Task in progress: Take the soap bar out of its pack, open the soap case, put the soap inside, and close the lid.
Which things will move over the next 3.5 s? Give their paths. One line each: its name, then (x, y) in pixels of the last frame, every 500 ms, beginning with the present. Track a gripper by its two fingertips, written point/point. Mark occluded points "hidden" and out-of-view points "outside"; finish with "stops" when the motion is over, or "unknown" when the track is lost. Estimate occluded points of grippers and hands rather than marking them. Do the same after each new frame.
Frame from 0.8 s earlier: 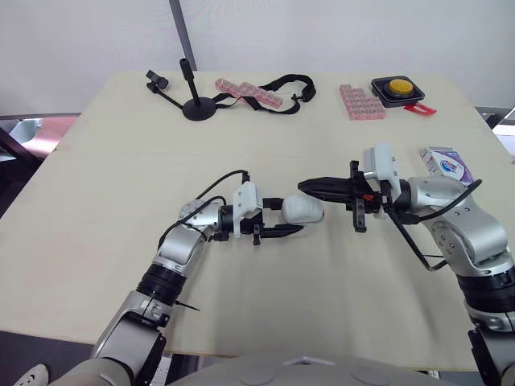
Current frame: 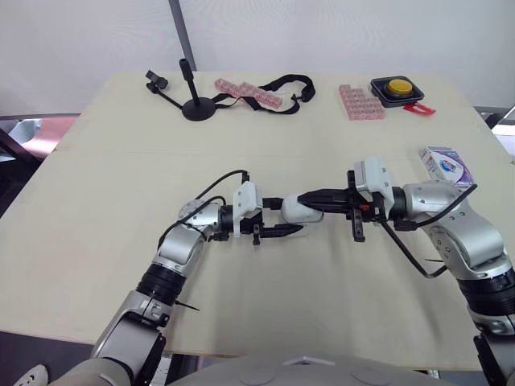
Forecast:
white soap case: (303, 212) (301, 212) (300, 212) (297, 225) (294, 237) (291, 250) stops
left gripper: (299, 205)/(304, 227) (299, 205)/(303, 227) (298, 205)/(303, 226) (296, 221)/(300, 233) (294, 237)/(298, 240) (293, 253)/(296, 248) (271, 228)/(279, 237) (250, 203)/(262, 226)
right gripper: (297, 198)/(298, 201) (297, 199)/(298, 202) (299, 199)/(299, 202) (313, 205)/(313, 221) (328, 211)/(327, 240) (343, 217)/(341, 260) (344, 215)/(341, 256) (345, 213)/(341, 252)

